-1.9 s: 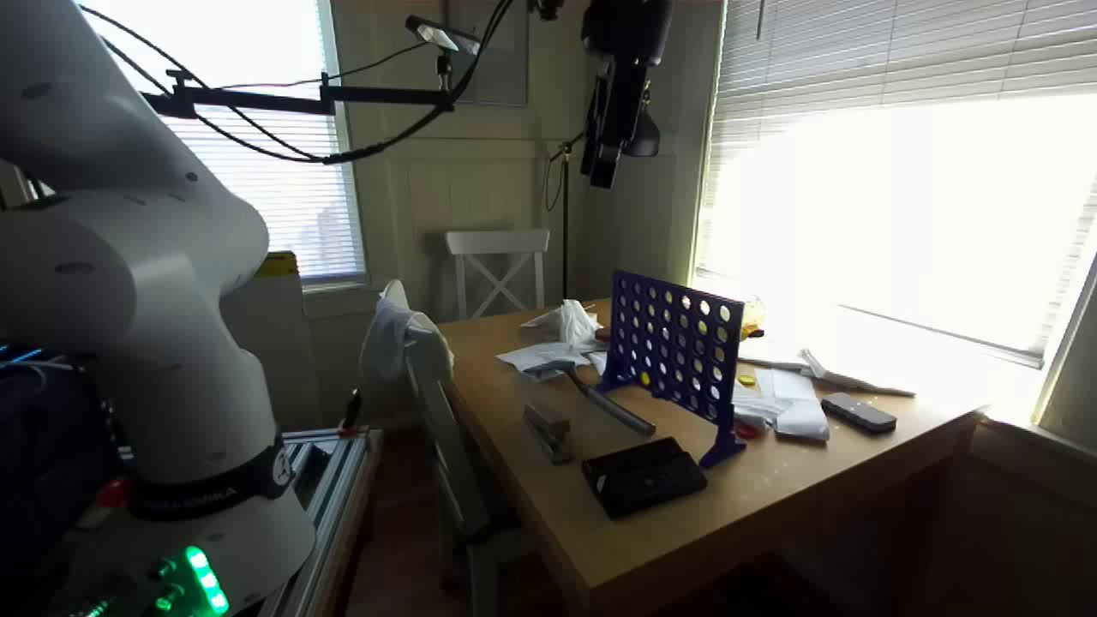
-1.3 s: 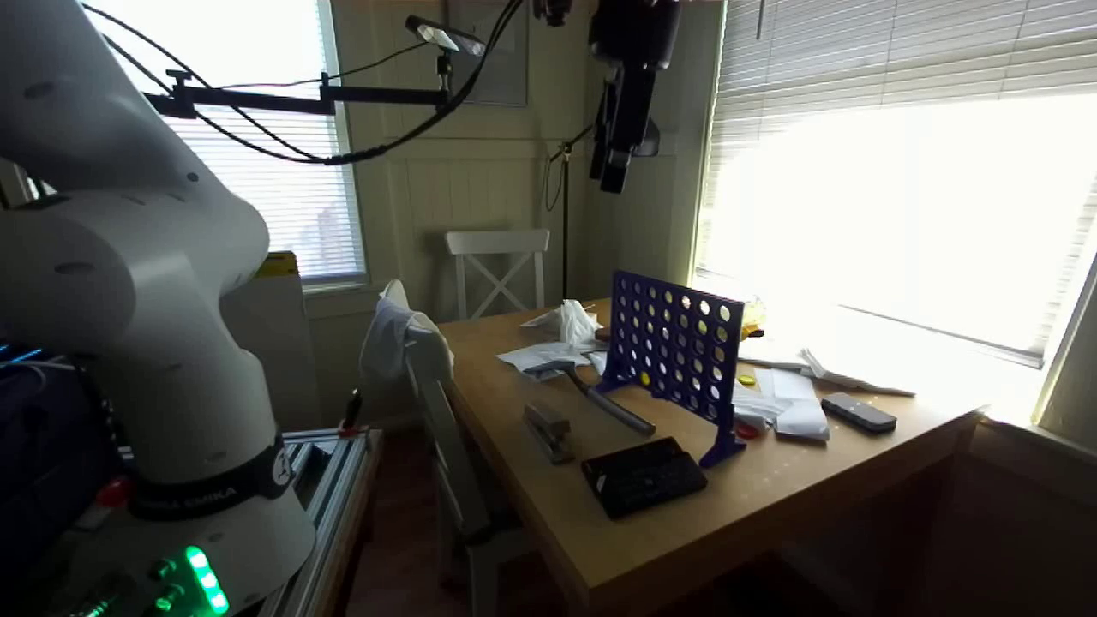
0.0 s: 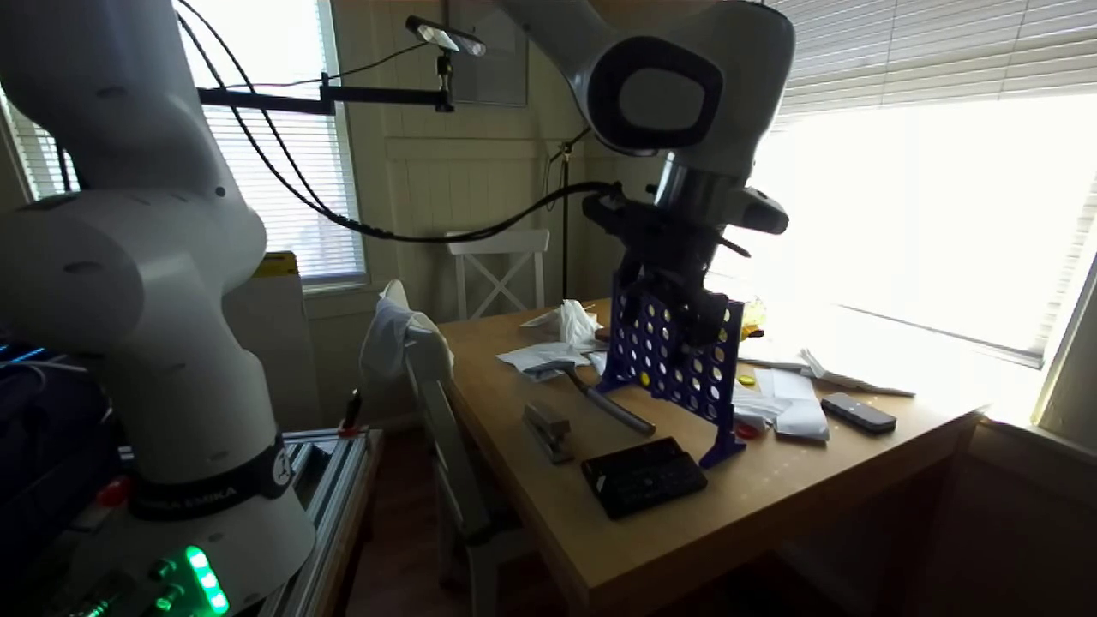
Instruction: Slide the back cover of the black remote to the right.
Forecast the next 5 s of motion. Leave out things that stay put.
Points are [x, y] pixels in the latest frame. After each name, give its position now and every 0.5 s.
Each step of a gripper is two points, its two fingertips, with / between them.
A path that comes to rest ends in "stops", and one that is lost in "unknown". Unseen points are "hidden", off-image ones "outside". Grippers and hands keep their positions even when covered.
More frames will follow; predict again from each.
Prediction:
gripper: [675, 365]/[630, 327] [665, 401]/[618, 361] [657, 457]/[615, 412] [656, 482]/[619, 436] [659, 497]/[623, 447] [659, 498]/[625, 447] [661, 500]/[627, 448] [660, 500]/[627, 447] [659, 499]/[627, 452] [659, 496]/[627, 451] [660, 490]/[622, 442]

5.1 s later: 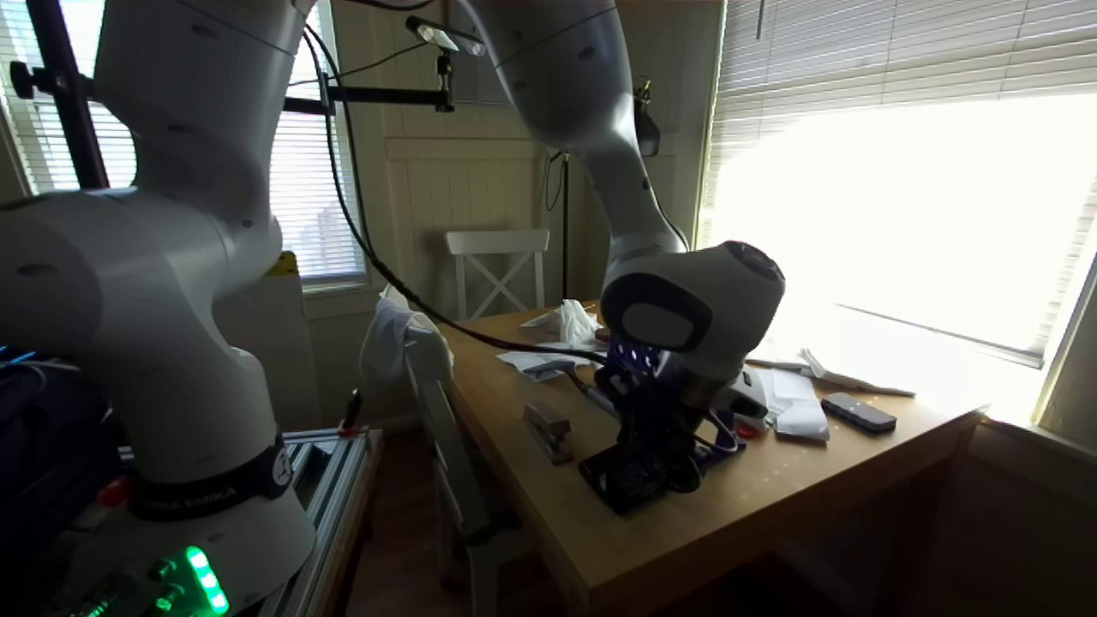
black sliding remote: [638, 473] [636, 471] [634, 469] [632, 468] [632, 466] [631, 465] [631, 464] [634, 466] [646, 473] [661, 482] [686, 486]
gripper: [661, 490]/[623, 443] [670, 487]/[627, 445] [669, 487]/[625, 447] [670, 486]/[624, 450] [666, 480]/[624, 451] [668, 476]/[628, 451] [666, 471]/[634, 452] [667, 472]/[636, 454] [678, 474]/[645, 458] [698, 483]/[663, 469] [732, 486]/[694, 478]

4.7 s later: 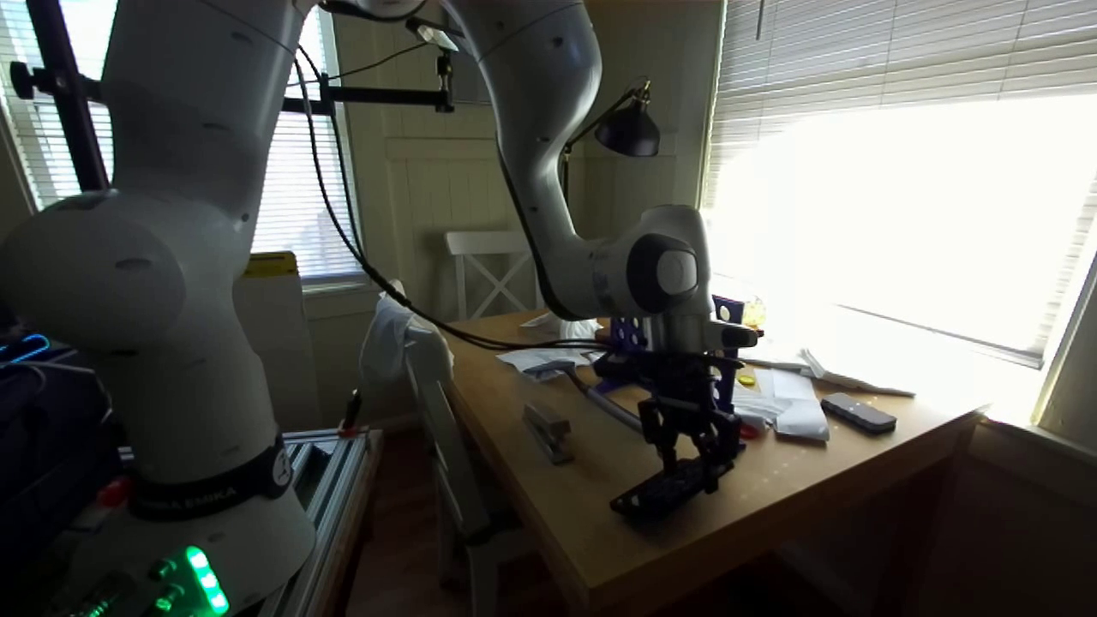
black sliding remote: [669, 487] [702, 486] [720, 488] [715, 497] [711, 505] [713, 507] [727, 517] [744, 532] [749, 534] [757, 534] [764, 533]
gripper: [709, 488]/[673, 476] [753, 475]/[714, 473] [766, 464]/[728, 473] [762, 477]/[729, 490] [747, 486]/[716, 499] [740, 474]/[710, 490] [766, 493]/[734, 508] [777, 509]/[744, 522] [785, 511]/[752, 523] [796, 514]/[760, 519] [803, 518]/[765, 520]

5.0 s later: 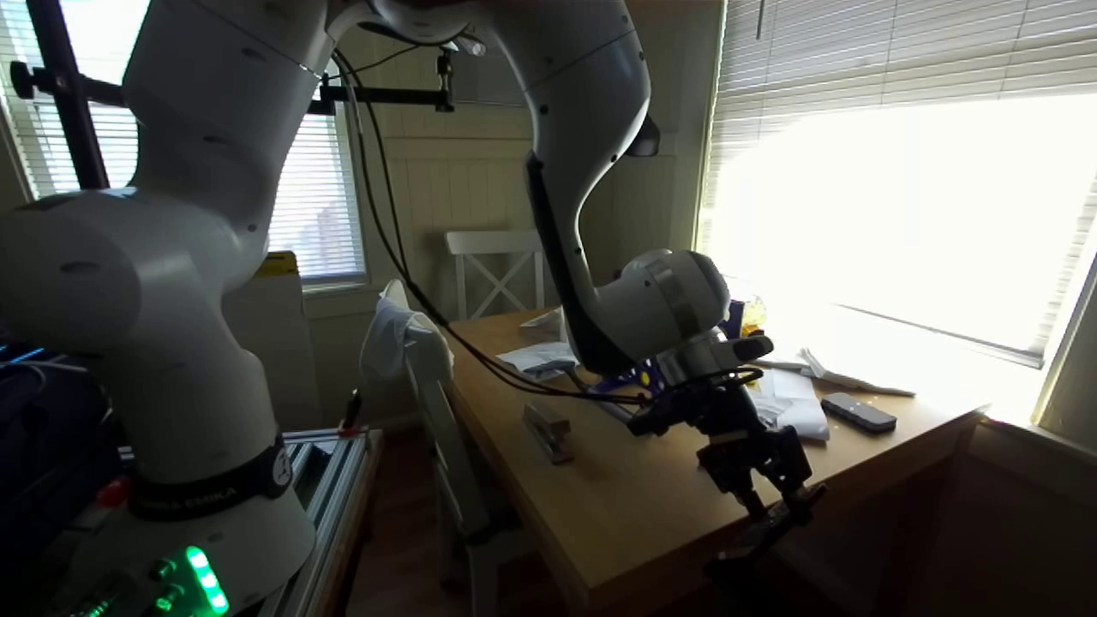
black sliding remote: [764, 533] [774, 519] [758, 551] [740, 563] [735, 545] [745, 555] [745, 556] [744, 556] [744, 555] [748, 536] [747, 515]
gripper: [803, 518]/[765, 520] [812, 506]/[774, 504] [795, 551]/[754, 535] [794, 585]/[750, 551] [788, 562]/[748, 527] [797, 577]/[754, 541] [797, 585]/[753, 548] [788, 582]/[747, 546] [784, 574]/[743, 539] [776, 563]/[736, 530] [777, 520]/[739, 489]

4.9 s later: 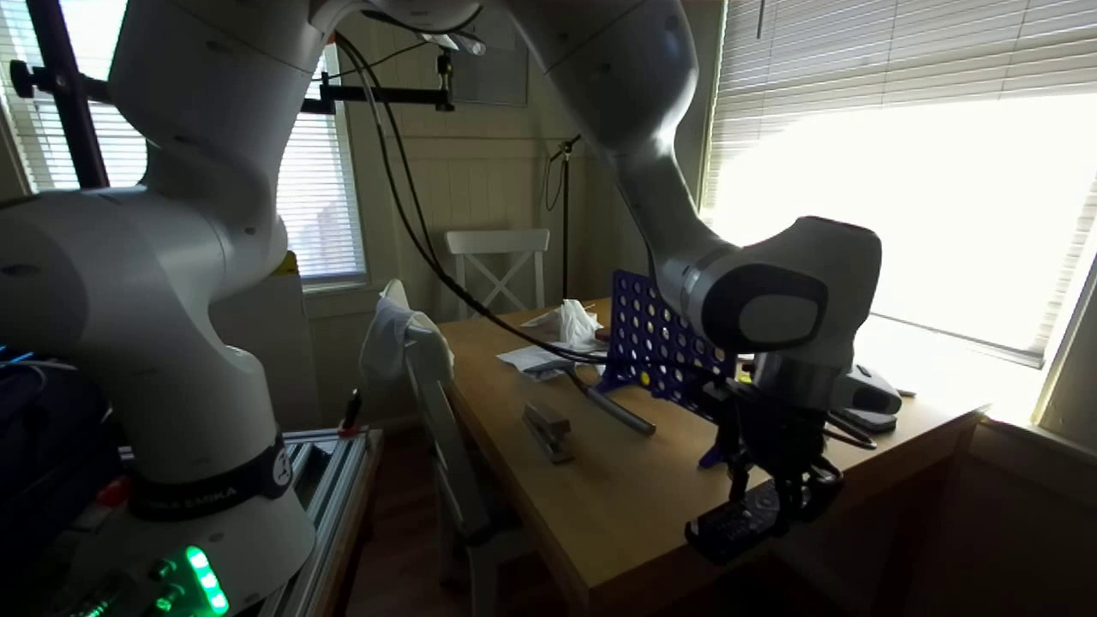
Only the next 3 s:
black sliding remote: [751, 519] [722, 488] [692, 456] [682, 480] stops
gripper: [777, 532]/[738, 501] [742, 461]/[710, 434] [717, 467]/[690, 441] [706, 492]/[679, 464] [706, 495]/[675, 463] [714, 471]/[671, 431] [697, 395]/[652, 361]

